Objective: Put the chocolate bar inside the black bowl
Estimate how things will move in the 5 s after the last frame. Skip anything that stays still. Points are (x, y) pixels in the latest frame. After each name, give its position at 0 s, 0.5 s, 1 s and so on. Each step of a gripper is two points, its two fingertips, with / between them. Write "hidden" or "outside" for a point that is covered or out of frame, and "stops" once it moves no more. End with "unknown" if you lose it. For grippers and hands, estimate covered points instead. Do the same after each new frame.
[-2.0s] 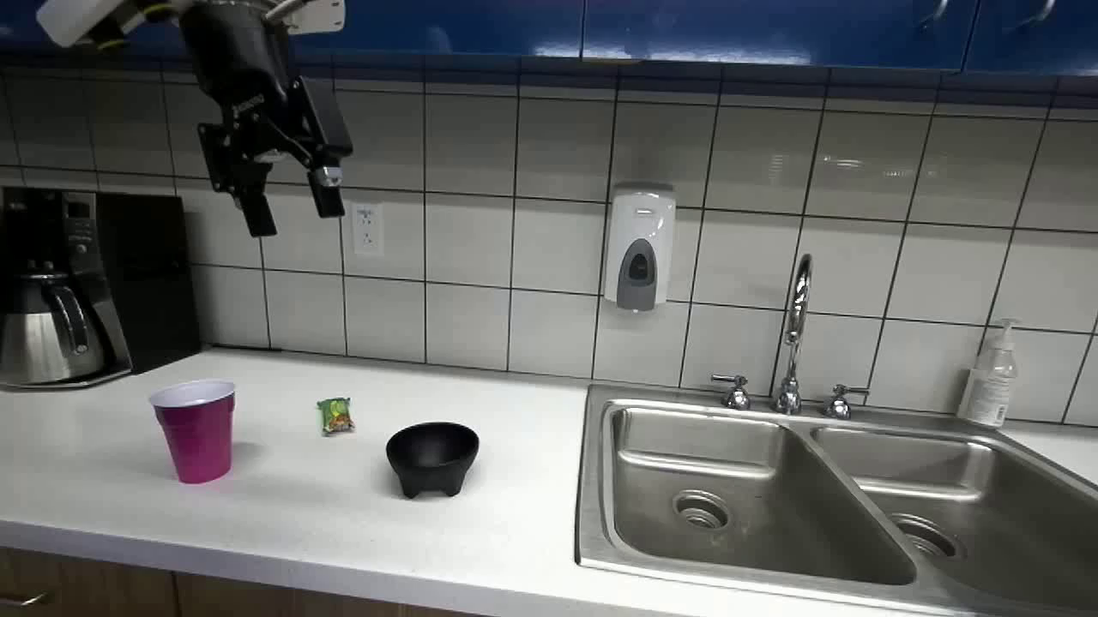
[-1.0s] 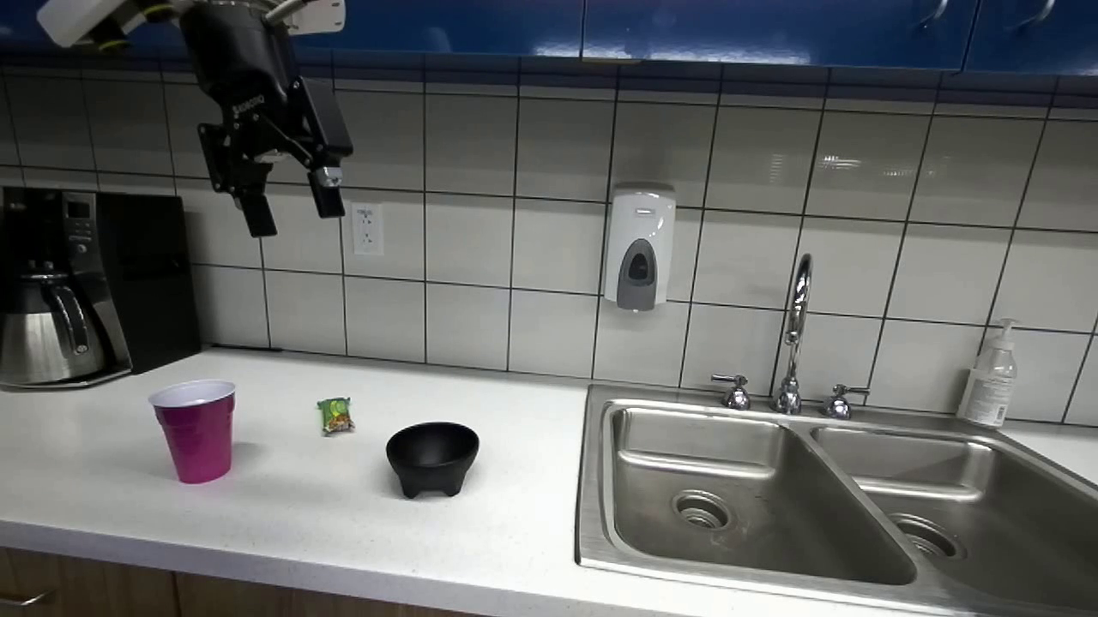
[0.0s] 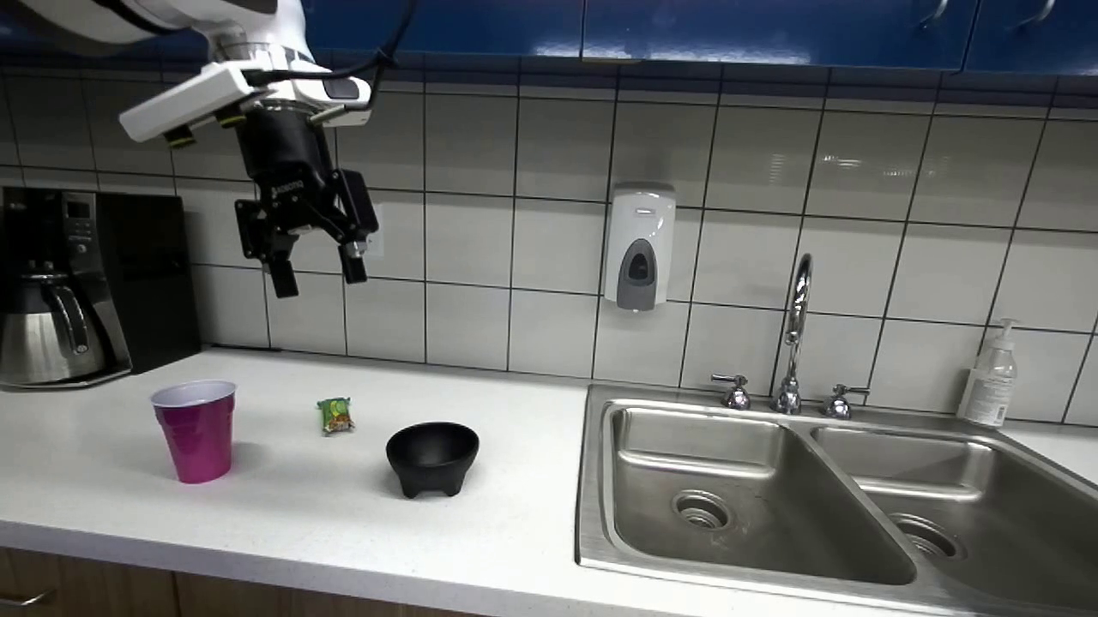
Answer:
gripper: (357, 281)/(290, 295) (367, 329)/(300, 342) (367, 356)/(303, 366) (370, 357)/(311, 365) (364, 354)/(310, 364) (367, 358)/(312, 371) (372, 361)/(317, 374) (360, 379)/(304, 392) (362, 391)/(308, 405) (364, 405)/(310, 419) (364, 406)/(310, 419)

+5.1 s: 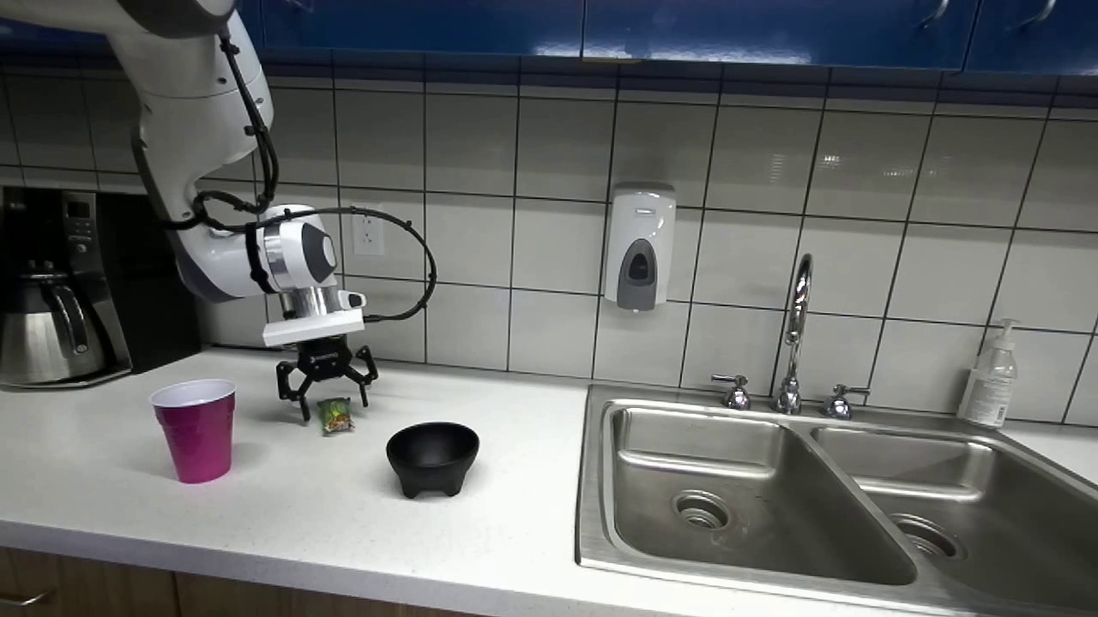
green wrapped chocolate bar: (335, 415) (335, 415) (335, 415) (335, 414) (339, 411) (344, 398) (347, 398) (350, 403) (353, 407) (382, 398) (414, 398)
gripper: (364, 406)/(310, 419) (363, 406)/(310, 420) (362, 405)/(310, 419) (347, 417)/(323, 424) (352, 414)/(328, 420) (359, 398)/(335, 404) (362, 399)/(337, 405) (361, 407)/(334, 413) (365, 413)/(338, 418) (403, 398)/(376, 402) (434, 399)/(408, 402)

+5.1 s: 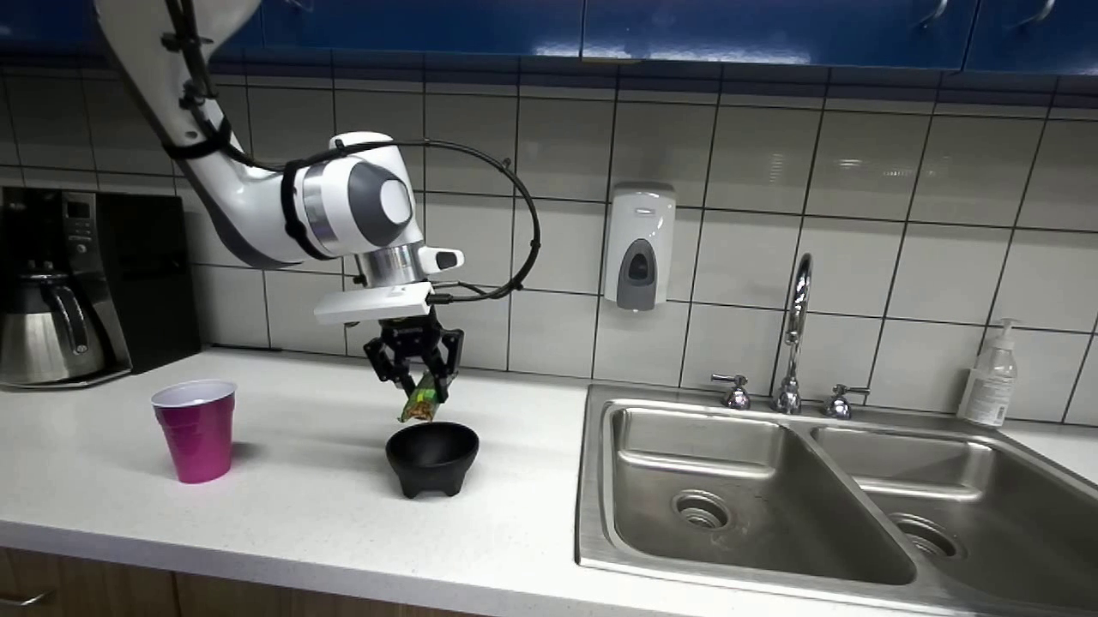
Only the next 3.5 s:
green wrapped chocolate bar: (422, 399) (428, 413) (434, 425) (436, 432) stops
gripper: (441, 401)/(415, 403) (450, 416)/(424, 419) (451, 422)/(425, 424) (464, 411)/(410, 416) (463, 392)/(407, 401) (444, 380)/(385, 389) (398, 398)/(333, 404) (373, 402)/(305, 409)

